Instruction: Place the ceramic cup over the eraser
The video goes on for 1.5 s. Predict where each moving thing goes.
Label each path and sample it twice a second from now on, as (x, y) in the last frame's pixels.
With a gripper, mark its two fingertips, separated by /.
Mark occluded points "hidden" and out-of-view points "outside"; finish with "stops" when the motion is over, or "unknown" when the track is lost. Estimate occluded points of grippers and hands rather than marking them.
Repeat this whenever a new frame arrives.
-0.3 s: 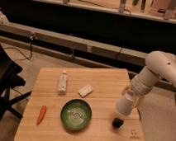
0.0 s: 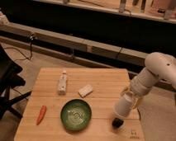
white ceramic cup: (124, 106) (125, 105) (124, 111) (123, 116)
robot's right gripper: (127, 104)/(126, 103) (127, 104)/(126, 103) (126, 112)/(125, 110) (131, 121)/(121, 108)

